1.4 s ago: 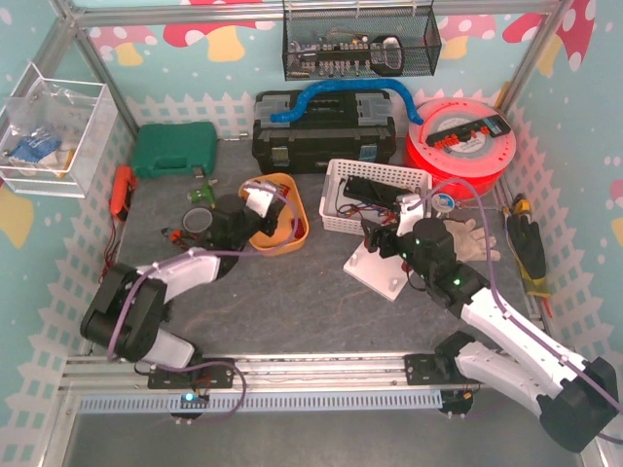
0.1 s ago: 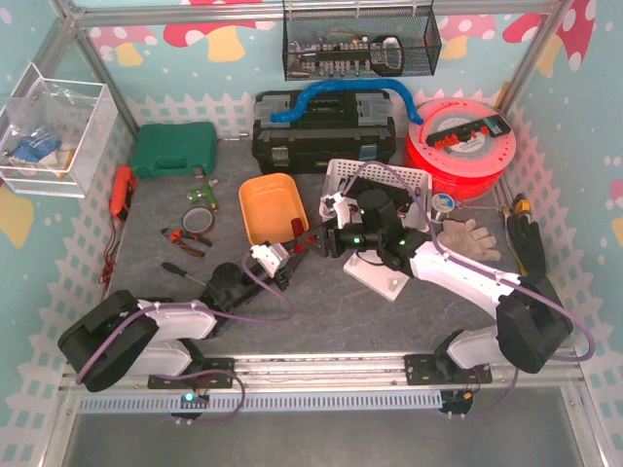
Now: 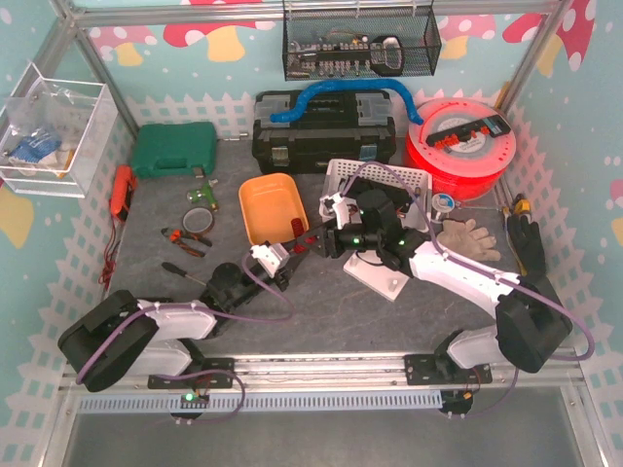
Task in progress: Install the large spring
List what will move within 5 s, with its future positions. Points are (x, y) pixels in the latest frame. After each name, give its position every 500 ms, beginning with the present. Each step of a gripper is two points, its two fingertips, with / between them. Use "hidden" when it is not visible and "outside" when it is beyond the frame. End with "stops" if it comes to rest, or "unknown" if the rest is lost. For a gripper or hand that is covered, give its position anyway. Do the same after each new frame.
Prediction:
large red spring: (306, 242) hidden hidden hidden hidden hidden hidden hidden (393, 286) stops
robot's left gripper: (300, 241)/(308, 250) (291, 230)/(312, 252) (286, 223)/(311, 245) (284, 223)/(309, 244) (284, 223)/(310, 243) (284, 223)/(309, 243) (283, 222)/(309, 243) (274, 218)/(305, 237) (266, 201)/(295, 200) (277, 216)/(290, 214) (285, 223)/(299, 220)
robot's right gripper: (299, 240)/(307, 234) (307, 237)/(313, 233) (361, 236)/(371, 234) (389, 265)/(399, 265) (394, 272)/(405, 272) (392, 270)/(402, 271) (390, 274)/(402, 275) (384, 265)/(405, 266) (371, 221)/(410, 220) (382, 226)/(421, 224) (382, 223)/(421, 222)

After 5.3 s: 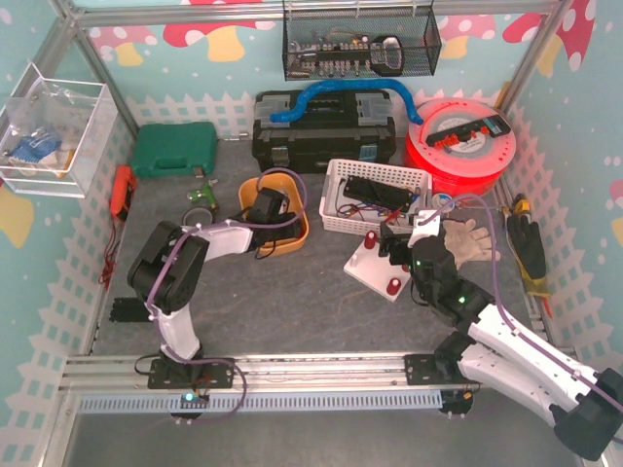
large red spring: hidden hidden hidden hidden hidden (307, 234) (315, 251) (318, 253) (326, 249) (337, 246) hidden
robot's left gripper: (287, 226)/(301, 224) (286, 226)/(296, 224) (284, 222)/(295, 220) (284, 219)/(293, 218) (281, 201)/(290, 202) (314, 232)/(321, 241) (323, 242)/(329, 253) (324, 244)/(329, 256) (314, 232)/(330, 260) (281, 218)/(312, 244) (231, 214)/(269, 220)
robot's right gripper: (382, 224)/(421, 222) (383, 224)/(421, 222) (385, 223)/(423, 222) (386, 223)/(424, 222) (378, 224)/(416, 221) (338, 224)/(363, 214) (320, 248)/(333, 239) (317, 253)/(325, 246) (321, 249)/(327, 244) (344, 248)/(353, 244) (353, 249)/(363, 245)

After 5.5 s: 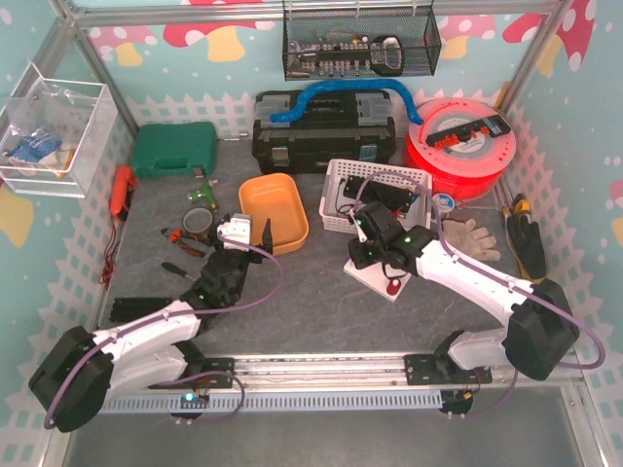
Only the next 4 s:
robot's left gripper: (229, 215)/(268, 220) (228, 215)/(267, 220) (228, 216)/(267, 222) (232, 209)/(271, 217) (183, 207)/(221, 203) (190, 212)/(226, 212) (187, 211)/(223, 209) stops
robot's right gripper: (352, 250)/(361, 246) (349, 255)/(358, 251) (341, 250)/(365, 242) (377, 190)/(419, 189) (437, 188)/(479, 197) (435, 208)/(474, 212) (426, 207)/(465, 207) (424, 216)/(461, 216) (427, 210)/(464, 211)

